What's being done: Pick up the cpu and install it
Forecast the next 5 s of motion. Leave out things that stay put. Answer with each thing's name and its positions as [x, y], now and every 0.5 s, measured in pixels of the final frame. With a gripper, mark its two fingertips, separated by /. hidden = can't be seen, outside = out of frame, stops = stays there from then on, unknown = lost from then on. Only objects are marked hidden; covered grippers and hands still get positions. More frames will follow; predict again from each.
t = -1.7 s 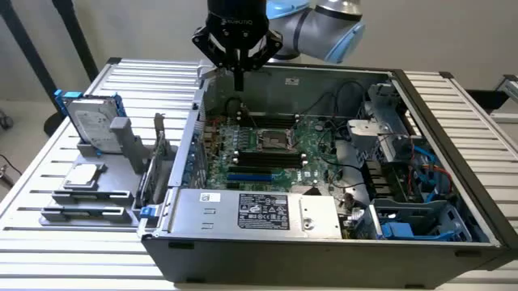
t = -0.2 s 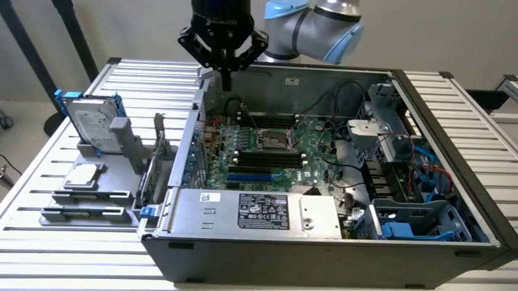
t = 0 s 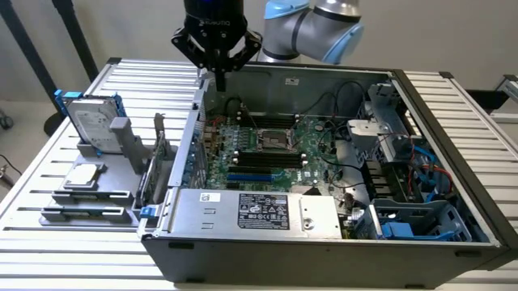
gripper: [224, 89]/[223, 89] [210, 90]/[210, 90] [196, 90]/[196, 90] [184, 90]/[183, 90] [172, 89]/[172, 89] [160, 89]/[159, 89] [147, 90]/[147, 90] [134, 92]/[134, 92] [122, 93]/[122, 93] [110, 95]/[110, 95] [98, 97]/[97, 97]

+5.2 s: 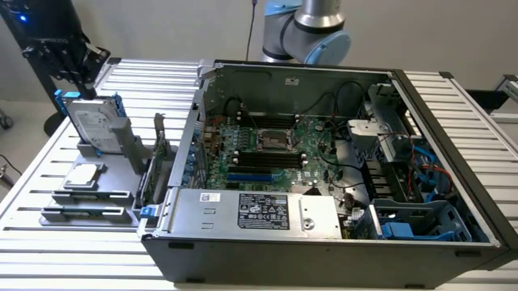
gripper: [93, 98]/[92, 98] [81, 99]/[80, 99] [69, 101]/[69, 101] [64, 103]/[64, 103] [63, 103]/[62, 103] [61, 104]/[61, 104] [58, 108]/[58, 108] [58, 108]/[58, 108] [58, 108]/[58, 108] [60, 108]/[56, 108] [65, 108]/[50, 108]

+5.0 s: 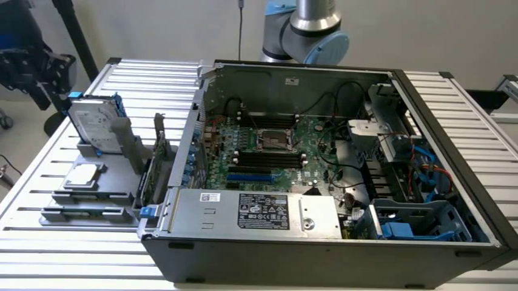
gripper: [65, 108]/[50, 108] [72, 109]/[44, 108] [76, 113]/[44, 111] [77, 118]/[46, 117] [77, 125]/[45, 124] [76, 135]/[44, 134] [81, 141]/[50, 140] [85, 146]/[54, 145] [87, 150]/[57, 149] [90, 153]/[59, 152] [91, 156]/[61, 155]

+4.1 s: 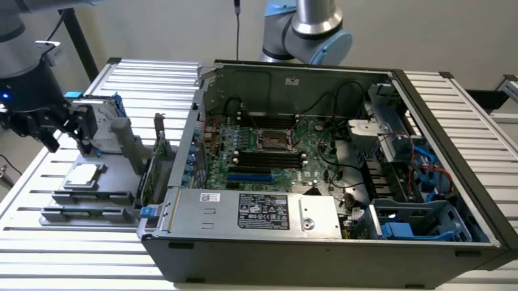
gripper: [88, 151]/[57, 150] [90, 154]/[60, 153] [91, 156]/[61, 155] [90, 157]/[60, 156] [90, 159]/[61, 158] [92, 162]/[64, 161] [94, 165]/[66, 164] [95, 168]/[68, 167] [96, 173]/[69, 172] stops

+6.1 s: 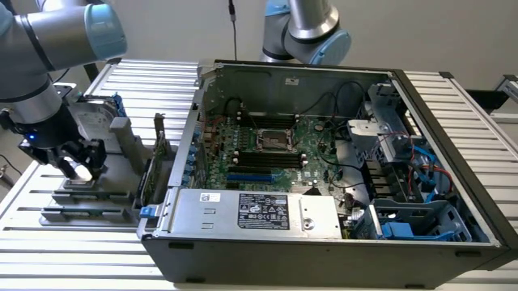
silver square CPU: [83, 175] [83, 175] [83, 175] [83, 175] [79, 170] [73, 161] [69, 153] [66, 145] [67, 137] [67, 129] [68, 121]
gripper: [98, 176]/[71, 174] [96, 176]/[73, 175] [96, 176]/[74, 175] [95, 175]/[73, 175] [93, 172]/[71, 171] [89, 165]/[66, 164] [86, 158]/[62, 157] [83, 150]/[58, 149] [81, 142]/[56, 140] [82, 133]/[55, 131] [84, 123]/[57, 122]

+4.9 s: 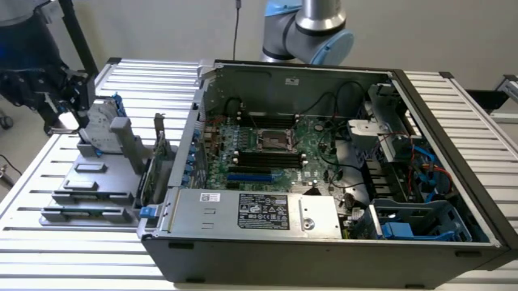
silver square CPU: [67, 123] [71, 112] [79, 103] [91, 98] [105, 97] [120, 98] [135, 98] [150, 98] [165, 97] [180, 96] [195, 96]
gripper: [84, 125]/[56, 124] [88, 115]/[59, 114] [96, 105]/[66, 103] [108, 100]/[78, 98] [123, 100]/[92, 98] [137, 100]/[108, 98] [152, 100]/[123, 98] [167, 99]/[138, 98] [182, 99]/[153, 97] [196, 99]/[167, 97] [211, 99]/[182, 97]

